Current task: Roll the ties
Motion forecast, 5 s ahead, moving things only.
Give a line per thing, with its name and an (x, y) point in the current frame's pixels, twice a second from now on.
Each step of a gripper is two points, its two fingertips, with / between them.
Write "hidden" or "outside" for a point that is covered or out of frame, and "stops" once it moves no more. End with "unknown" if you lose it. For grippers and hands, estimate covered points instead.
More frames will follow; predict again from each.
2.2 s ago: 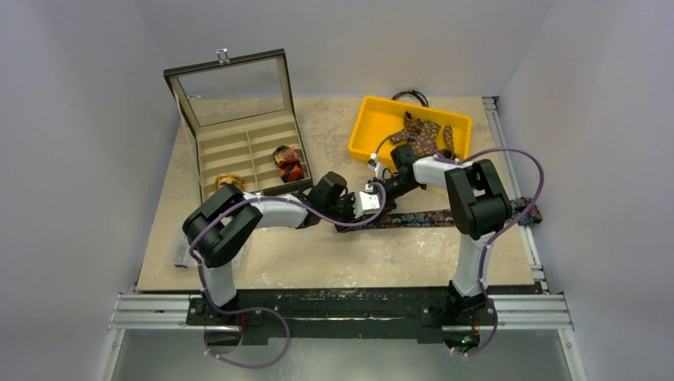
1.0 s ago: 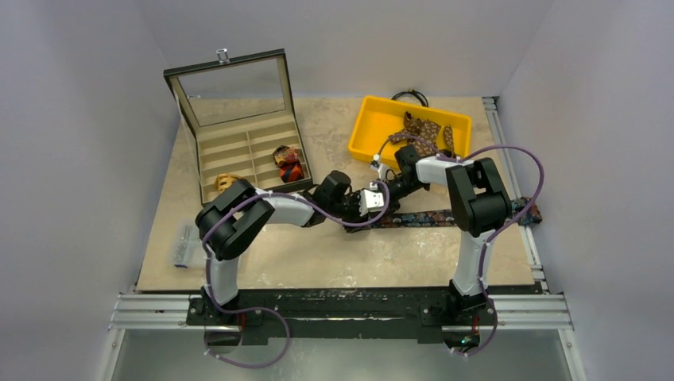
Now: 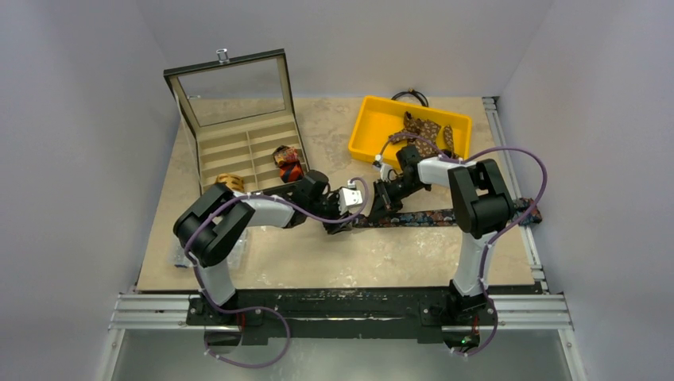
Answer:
robot's left gripper: (348, 215)/(351, 228) (358, 218)/(360, 226) (370, 215)/(372, 223) (369, 217)/(371, 224) (363, 220)/(364, 226) stops
robot's right gripper: (370, 222)/(370, 222) (370, 222)/(370, 222) (370, 222)/(370, 222) (370, 221)/(370, 221) (378, 208)/(383, 208) (364, 215)/(368, 216) (368, 219)/(368, 219) (372, 221)/(372, 221) (371, 220)/(371, 220) (369, 217)/(375, 219) (366, 222)/(370, 224)

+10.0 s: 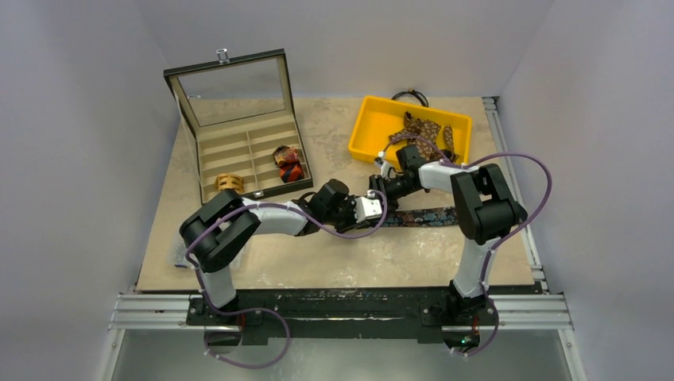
robot's right gripper: (360, 216)/(365, 218) (362, 221)/(362, 221) (367, 225)/(367, 225) (367, 222)/(369, 223) (366, 219)/(372, 221) (365, 224)/(365, 224) (368, 225)/(368, 225) (369, 222)/(372, 223) (370, 221)/(373, 223) (368, 222)/(368, 222) (375, 226)/(375, 226)

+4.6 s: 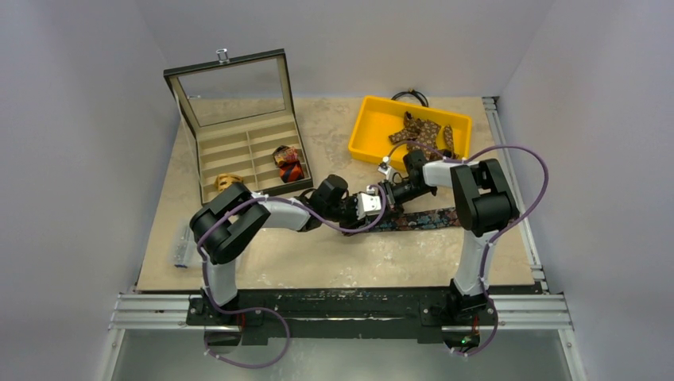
robot's right gripper: (369, 222)/(369, 222) (374, 226)/(374, 226) (374, 225)/(375, 225) (368, 217)/(375, 220) (370, 224)/(370, 224) (377, 228)/(377, 228) (378, 229)/(378, 229) (380, 215)/(387, 217) (375, 221)/(375, 221) stops

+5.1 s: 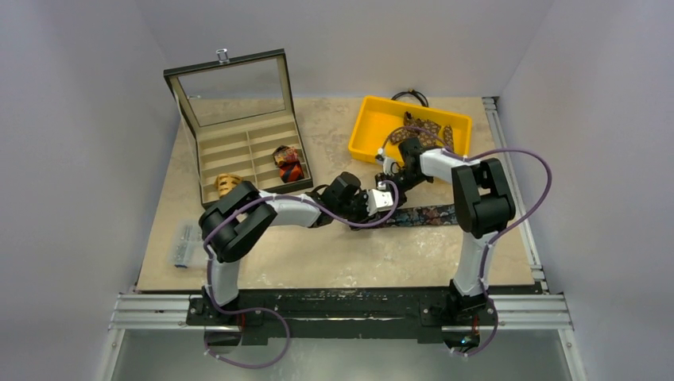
robot's left gripper: (371, 217)/(373, 225) (370, 216)/(372, 224) (370, 213)/(372, 226) (367, 215)/(370, 231) (375, 216)/(377, 225) (368, 218)/(371, 227) (368, 218)/(371, 227) (364, 211)/(368, 231) (365, 217)/(365, 241) (371, 222)/(371, 234) (372, 223)/(372, 232)

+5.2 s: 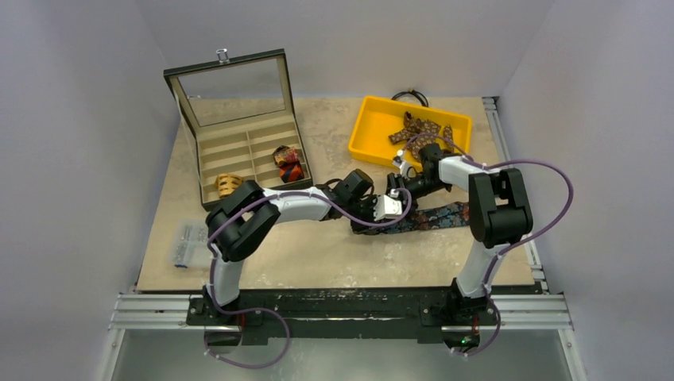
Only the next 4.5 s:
robot's left gripper: (373, 223)/(374, 232) (374, 218)/(375, 235) (369, 221)/(372, 241) (355, 222)/(360, 241) (357, 224)/(359, 232) stops
robot's right gripper: (377, 216)/(384, 219) (377, 225)/(377, 225) (378, 228)/(378, 228) (365, 227)/(365, 227) (364, 224)/(366, 225) (366, 216)/(371, 218) (374, 222)/(380, 224) (372, 231)/(377, 234) (366, 225)/(372, 228) (369, 228)/(369, 229)

